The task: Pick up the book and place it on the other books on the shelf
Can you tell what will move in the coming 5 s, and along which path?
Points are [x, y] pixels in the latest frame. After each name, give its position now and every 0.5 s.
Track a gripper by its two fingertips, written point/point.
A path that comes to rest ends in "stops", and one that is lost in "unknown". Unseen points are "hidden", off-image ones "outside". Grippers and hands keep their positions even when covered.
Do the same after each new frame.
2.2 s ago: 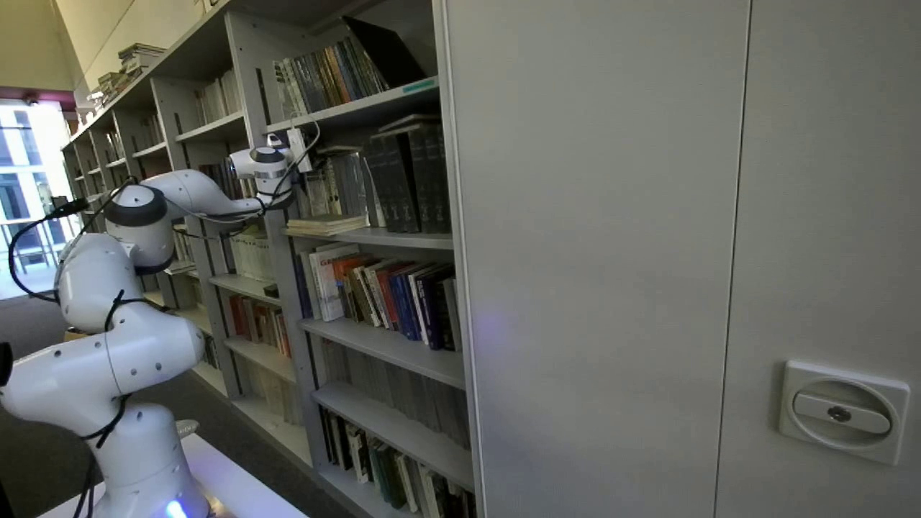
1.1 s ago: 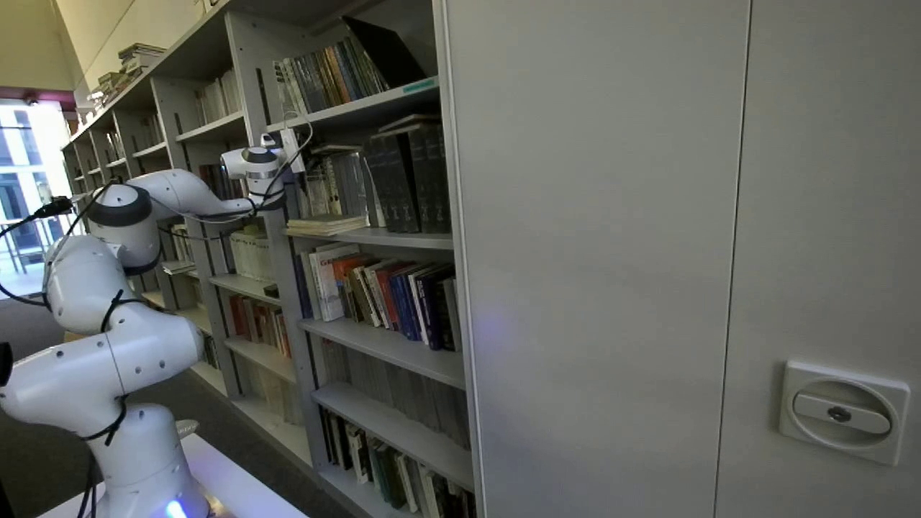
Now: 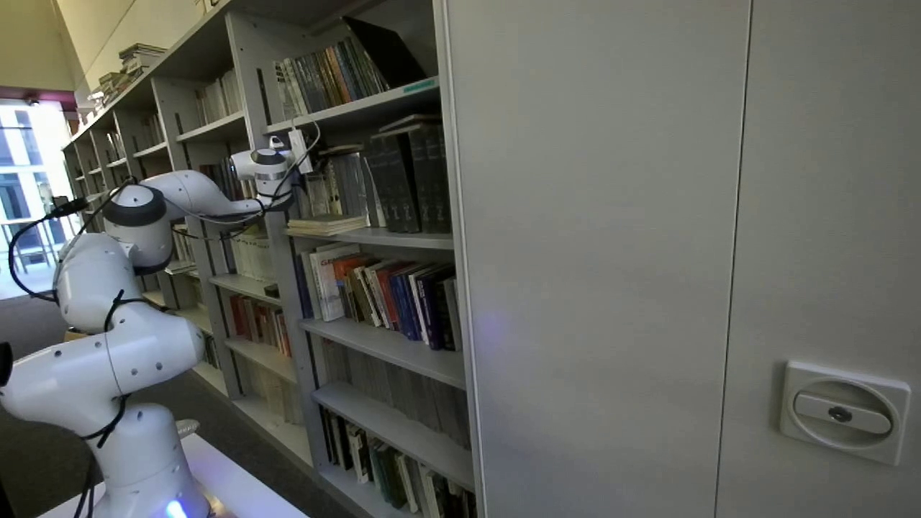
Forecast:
gripper: [336, 148]/[336, 151] [333, 141]/[336, 153] [326, 136]/[334, 159] [322, 136]/[329, 157] [317, 134]/[323, 154] [316, 137]/[321, 154] [319, 144]/[322, 155] [323, 151]/[323, 151] stops

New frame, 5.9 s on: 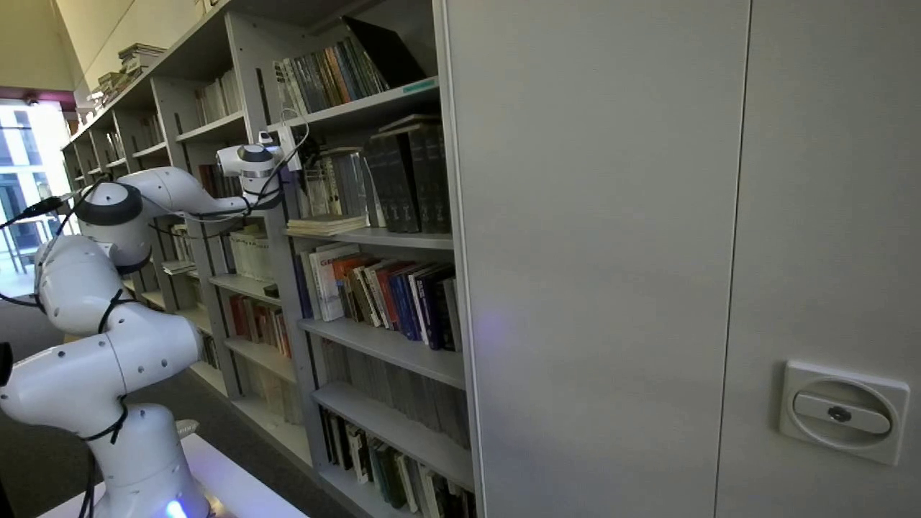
gripper: [327, 145]/[327, 146] [325, 148]/[325, 149] [326, 153]/[326, 153] [330, 151]/[330, 151] [333, 151]/[333, 152] [335, 151]/[335, 152] [336, 154]/[336, 154] [334, 154]/[334, 154] [314, 163]/[314, 163] [293, 182]/[293, 182] [252, 200]/[252, 200]

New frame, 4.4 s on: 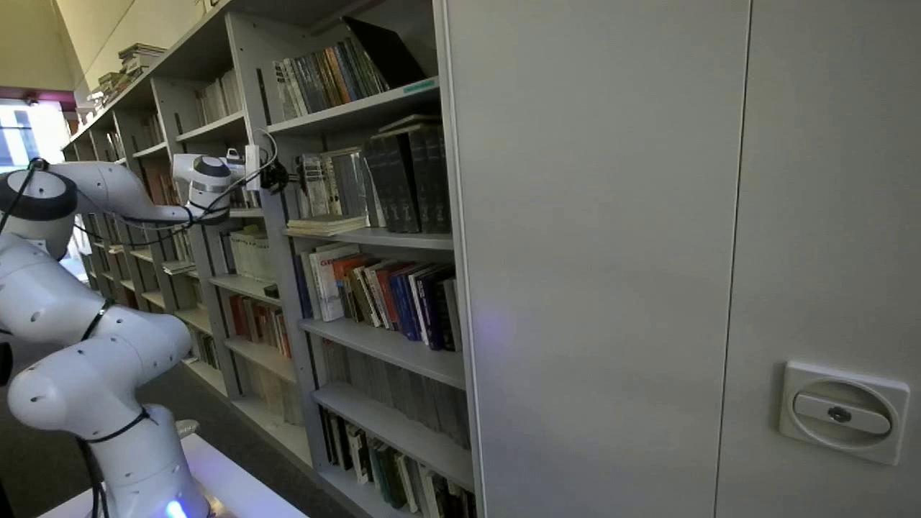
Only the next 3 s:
gripper: [298, 177]/[298, 177] [262, 197]/[262, 198] [216, 207]/[215, 207] [211, 225]/[209, 226] [231, 219]/[214, 226] [236, 202]/[211, 214] [237, 205]/[212, 216]

